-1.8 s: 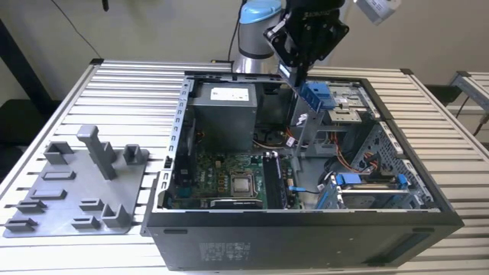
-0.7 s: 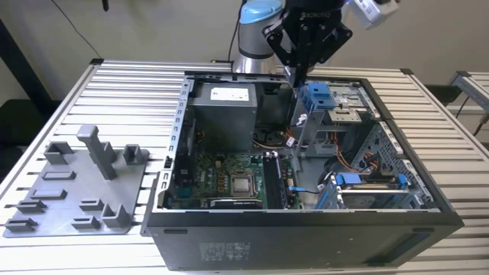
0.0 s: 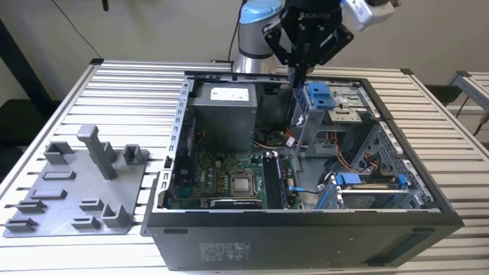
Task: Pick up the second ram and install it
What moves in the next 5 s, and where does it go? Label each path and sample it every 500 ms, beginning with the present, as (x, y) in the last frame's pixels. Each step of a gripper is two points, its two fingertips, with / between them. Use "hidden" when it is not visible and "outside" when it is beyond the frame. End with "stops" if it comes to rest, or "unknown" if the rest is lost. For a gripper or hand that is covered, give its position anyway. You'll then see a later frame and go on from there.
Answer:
RAM stick: (297, 91) (297, 91) (297, 92) (296, 95) (296, 98) (295, 100) (295, 103) (294, 106) (294, 109) (293, 112) (293, 114)
gripper: (297, 84)/(295, 84) (297, 84)/(295, 84) (297, 84)/(295, 84) (296, 87)/(294, 86) (296, 89)/(294, 89) (295, 92)/(293, 92) (294, 95)/(292, 95) (294, 98)/(292, 98) (294, 102)/(291, 102) (293, 104)/(291, 104) (292, 106)/(290, 106)

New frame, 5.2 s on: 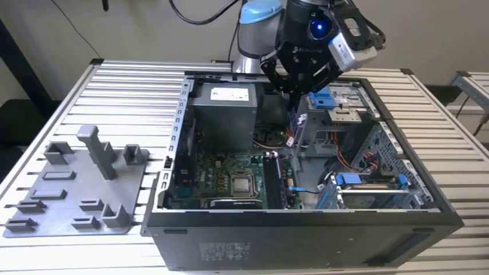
RAM stick: (293, 115) (293, 116) (292, 116) (292, 119) (291, 121) (290, 123) (290, 125) (289, 128) (289, 130) (289, 133) (288, 136)
gripper: (292, 107)/(290, 107) (292, 108)/(290, 108) (292, 109)/(289, 109) (291, 111)/(289, 111) (291, 113)/(289, 113) (290, 115)/(288, 115) (290, 117)/(288, 117) (289, 120)/(288, 120) (289, 122)/(287, 122) (288, 125)/(287, 125) (288, 128)/(286, 128)

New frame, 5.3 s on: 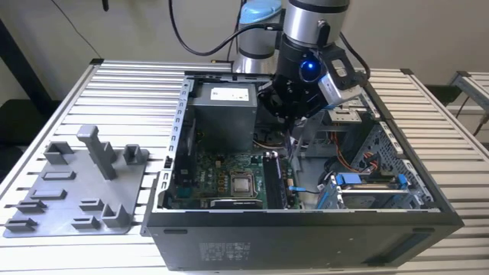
RAM stick: (288, 138) (287, 142) (286, 145) (285, 146) (283, 149) (281, 152) (279, 156) (277, 159) (276, 162) (275, 165) (274, 168)
gripper: (287, 130)/(285, 129) (287, 133)/(285, 133) (286, 136)/(284, 136) (286, 138)/(284, 138) (284, 140)/(282, 140) (281, 144)/(279, 143) (279, 146)/(277, 146) (277, 149)/(275, 149) (275, 152)/(274, 152) (274, 155)/(273, 155) (274, 158)/(272, 158)

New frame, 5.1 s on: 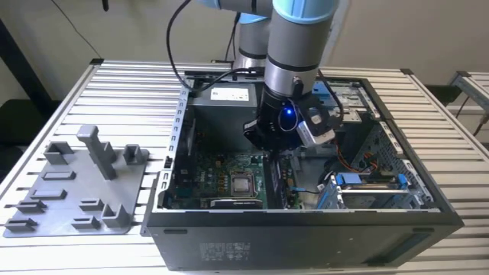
RAM stick: (274, 168) (274, 171) (274, 173) (274, 175) (273, 176) (273, 177) stops
gripper: (274, 159)/(272, 159) (273, 162)/(272, 162) (273, 165)/(272, 165) (273, 168)/(271, 168) (273, 169)/(271, 169) (273, 171)/(271, 171) stops

